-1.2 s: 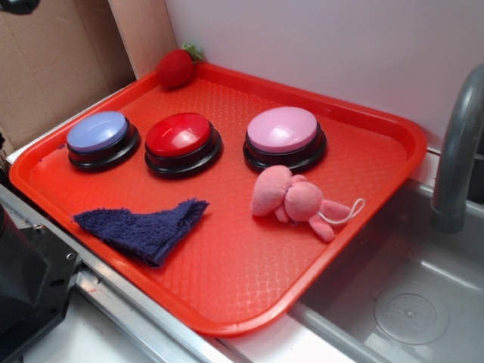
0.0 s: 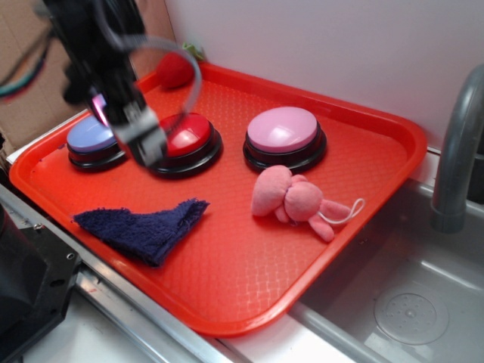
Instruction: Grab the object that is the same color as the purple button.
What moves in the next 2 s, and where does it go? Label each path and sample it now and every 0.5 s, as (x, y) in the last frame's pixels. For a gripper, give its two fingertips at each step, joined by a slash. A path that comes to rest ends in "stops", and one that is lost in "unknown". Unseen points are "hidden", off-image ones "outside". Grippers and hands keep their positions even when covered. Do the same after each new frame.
dark purple cloth: (142, 229) (142, 229) (142, 229) (140, 227) (129, 217)
robot's right gripper: (124, 129)/(154, 159) (146, 205)/(177, 240) (154, 220)/(186, 254) (162, 228)/(186, 251) (149, 218)/(170, 234)

